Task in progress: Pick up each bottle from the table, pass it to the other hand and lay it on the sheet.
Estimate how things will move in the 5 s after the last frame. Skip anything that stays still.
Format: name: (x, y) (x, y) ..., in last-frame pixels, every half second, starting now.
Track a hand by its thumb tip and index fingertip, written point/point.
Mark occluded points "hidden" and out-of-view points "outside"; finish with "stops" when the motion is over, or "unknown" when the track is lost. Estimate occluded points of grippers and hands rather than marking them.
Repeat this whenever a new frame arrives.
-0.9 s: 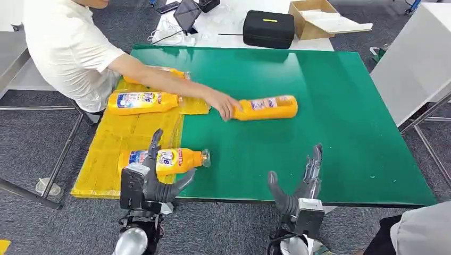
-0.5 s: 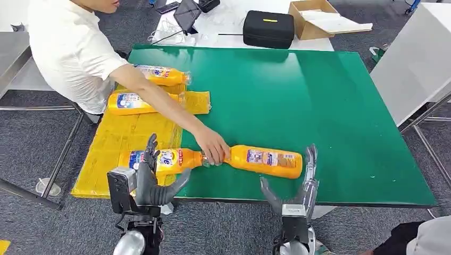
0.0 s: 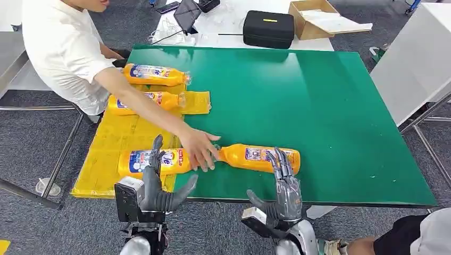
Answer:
orange juice bottle: (258, 158) (258, 158) (256, 157) (255, 156) (254, 156) (254, 156) (254, 156) (252, 158) (244, 160) (222, 158) (199, 156)
orange juice bottle: (161, 162) (136, 139) (137, 127) (137, 115) (138, 109) stops
orange juice bottle: (145, 102) (145, 102) (145, 99) (146, 95) (146, 93) stops
white object with round black base: hidden (449, 54) (441, 59) (432, 64) (432, 62) (436, 56) (440, 50) hidden hidden hidden hidden
left robot hand: (197, 175)/(160, 135) (197, 173)/(159, 132) (200, 173)/(164, 132) (203, 173)/(170, 132) (204, 174)/(174, 135) (204, 176)/(177, 139) (204, 178)/(180, 144) (201, 179)/(176, 147) (197, 181)/(170, 150) (197, 184)/(172, 155) (197, 184)/(172, 157)
right robot hand: (248, 191)/(270, 152) (259, 178)/(274, 142) (263, 176)/(276, 142) (266, 174)/(277, 143) (269, 173)/(278, 144) (270, 173)/(278, 145) (271, 173)/(278, 146) (270, 177)/(277, 149) (265, 181)/(273, 151) (247, 180)/(255, 146) (227, 179)/(236, 142)
seated person's right hand: (221, 137)/(219, 158) (169, 135)/(158, 151) (166, 116)/(163, 133) (163, 98)/(168, 116) (156, 86)/(164, 99) (147, 77)/(154, 83) (138, 68)/(144, 67) (134, 64)/(140, 60) stops
second person's hand with red bracelet: outside (450, 62)/(440, 42) (439, 66)/(427, 50) (428, 71)/(414, 59) (429, 69)/(413, 60) (436, 62)/(418, 56) (444, 56)/(424, 51) outside outside outside outside

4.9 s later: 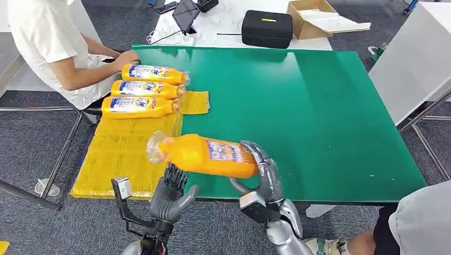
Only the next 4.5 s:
orange juice bottle: (204, 156) (179, 156) (177, 158) (175, 160) (170, 154) (152, 149) (132, 147) (131, 153) (150, 163) (158, 163)
white object with round black base: hidden hidden hidden hidden hidden hidden hidden (434, 122) (423, 130) (419, 139)
left robot hand: (197, 186)/(173, 159) (196, 175)/(168, 150) (192, 167)/(167, 138) (187, 158)/(167, 125) (183, 150)/(165, 127) (169, 142)/(148, 129) (151, 145)/(122, 131) (147, 158)/(127, 136) (159, 172)/(164, 143) (168, 173)/(176, 144)
right robot hand: (232, 179)/(241, 142) (208, 181)/(216, 143) (204, 182)/(212, 145) (201, 184)/(208, 148) (193, 188)/(205, 147) (198, 203)/(202, 152) (223, 204)/(234, 161) (239, 195)/(262, 160) (236, 186)/(266, 151) (230, 186)/(264, 149)
second person's hand with red bracelet: outside outside outside outside outside outside outside (426, 96)/(411, 96) (414, 107)/(399, 109) (410, 118)/(396, 123)

